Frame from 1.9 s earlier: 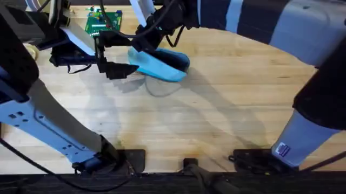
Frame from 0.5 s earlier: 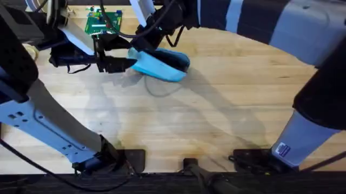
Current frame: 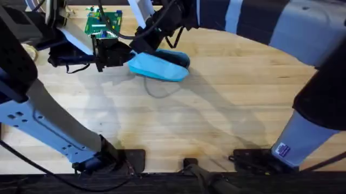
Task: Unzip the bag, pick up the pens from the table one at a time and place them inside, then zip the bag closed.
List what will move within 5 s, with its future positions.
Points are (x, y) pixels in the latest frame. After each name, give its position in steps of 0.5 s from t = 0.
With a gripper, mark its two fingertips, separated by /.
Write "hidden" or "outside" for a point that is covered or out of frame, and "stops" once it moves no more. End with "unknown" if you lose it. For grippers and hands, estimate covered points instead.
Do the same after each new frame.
robot's right gripper: (134, 46)/(134, 46) (137, 46)/(137, 46) (142, 44)/(142, 44) (154, 44)/(154, 44) (182, 39)/(182, 39) (188, 44)/(188, 44) (193, 47)/(193, 47) (198, 26)/(198, 26) (198, 29)/(226, 18) (199, 31)/(228, 23) (173, 30)/(204, 16)

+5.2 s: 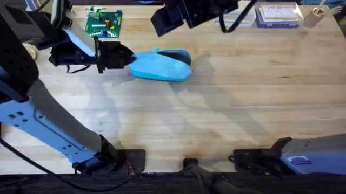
robot's right gripper: (166, 26)/(197, 13) (155, 24)/(186, 15) (149, 24)/(178, 18) (148, 36)/(174, 31) (148, 40)/(173, 38) (147, 44)/(171, 41) (146, 48)/(169, 45) (149, 50)/(166, 49) (155, 51)/(161, 50) (158, 51)/(158, 51) (158, 50)/(158, 50)

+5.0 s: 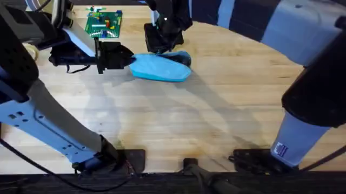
robot's right gripper: (158, 50)/(158, 50) (161, 44)/(161, 44) (166, 42)/(166, 42) (174, 42)/(174, 42) (190, 45)/(190, 45) (201, 45)/(201, 45) (205, 50)/(205, 50) (226, 49)/(226, 49) (236, 50)/(236, 50) (238, 36)/(238, 36) (238, 24)/(238, 24)

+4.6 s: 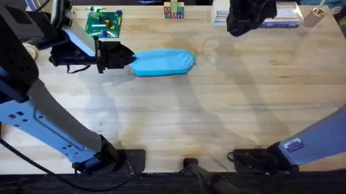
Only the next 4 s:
robot's left gripper: (135, 55)/(135, 55) (135, 55)/(135, 55) (135, 55)/(135, 55) (135, 55)/(135, 55) (132, 44)/(137, 63) (132, 44)/(137, 63) (129, 37)/(135, 59) (123, 35)/(130, 61) (109, 44)/(126, 58)
robot's right gripper: (237, 32)/(237, 32) (238, 25)/(238, 25) (220, 51)/(250, 50) (212, 55)/(243, 51) stops

